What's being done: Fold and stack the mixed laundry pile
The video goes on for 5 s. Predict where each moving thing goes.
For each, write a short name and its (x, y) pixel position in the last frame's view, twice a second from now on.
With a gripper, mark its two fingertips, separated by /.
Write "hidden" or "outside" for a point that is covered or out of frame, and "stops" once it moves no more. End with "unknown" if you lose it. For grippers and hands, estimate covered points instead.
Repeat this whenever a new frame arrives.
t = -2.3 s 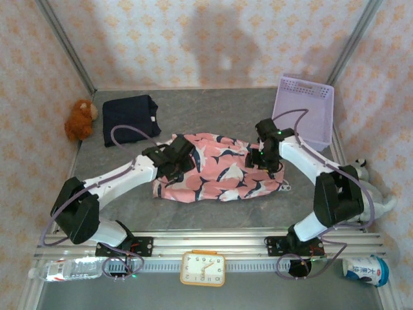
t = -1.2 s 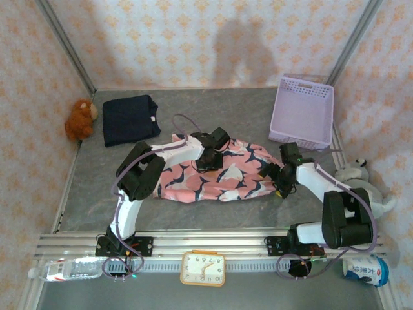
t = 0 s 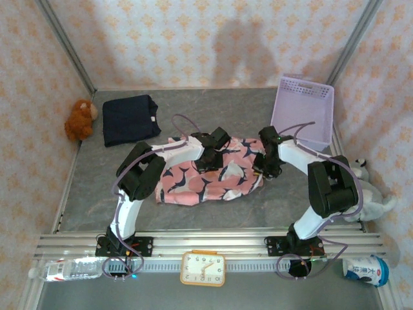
pink patterned shorts: (209, 169) (224, 173) (227, 173) (223, 175) (218, 180) (217, 178) (217, 178) (218, 178) (213, 182) (206, 183) (202, 182)
robot's left gripper: (213, 169)/(213, 169) (232, 169)/(232, 169) (202, 163)/(202, 163) (196, 177)/(196, 177) (194, 177)/(194, 177) (177, 162)/(184, 160) (205, 166)/(216, 166) (208, 170)/(208, 170) (199, 167)/(199, 167) (183, 170)/(189, 169) (187, 178)/(193, 178)
robot's right gripper: (259, 173)/(260, 174) (269, 153)/(271, 154) (276, 154)/(277, 154) (254, 151)/(255, 151) (213, 164)/(229, 163) (228, 147)/(235, 149) (231, 146)/(236, 147) (227, 139)/(233, 140) (232, 145)/(239, 146) (234, 146)/(242, 147) (224, 152)/(228, 153)

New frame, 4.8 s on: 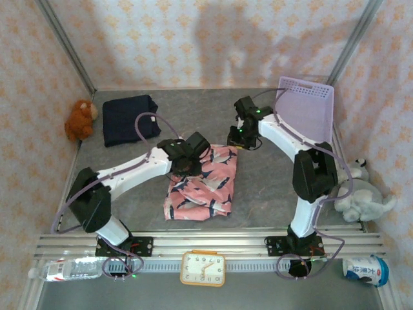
pink patterned shorts: (202, 183) (203, 180) (208, 158) (208, 158) (206, 157) (206, 153) (209, 143) (212, 134) (190, 112) (169, 108) (154, 111)
robot's left gripper: (188, 170)/(194, 170) (186, 175)/(191, 175) (194, 140)/(207, 141) (172, 167)/(189, 166) (177, 176)/(177, 176) (159, 167)/(177, 161) (171, 165)/(185, 161) (192, 132)/(192, 132) (175, 95)/(175, 95) (149, 97)/(149, 97) (118, 94)/(118, 94)
robot's right gripper: (231, 145)/(237, 147) (232, 154)/(236, 155) (234, 167)/(242, 172) (234, 163)/(245, 166) (238, 166)/(244, 168) (230, 155)/(246, 162) (232, 147)/(250, 155) (239, 145)/(257, 153) (243, 146)/(263, 157) (242, 151)/(262, 161) (239, 146)/(259, 156)

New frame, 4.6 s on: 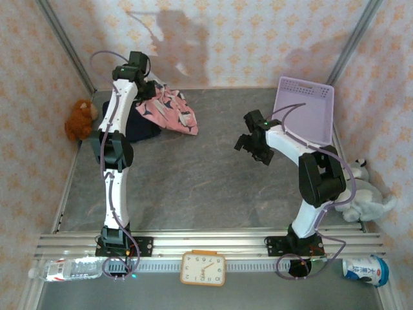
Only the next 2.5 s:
pink patterned shorts: (165, 108) (152, 111) (138, 114) (130, 116) stops
robot's left gripper: (146, 97)/(146, 97) (112, 98)/(116, 97) (100, 122)/(122, 115) (123, 158)/(144, 154) (120, 152)/(143, 149) (119, 148)/(142, 144)
robot's right gripper: (241, 150)/(261, 160) (239, 146)/(259, 156) (251, 143)/(272, 150) (273, 150)/(295, 152) (281, 148)/(302, 154) (280, 143)/(301, 149)

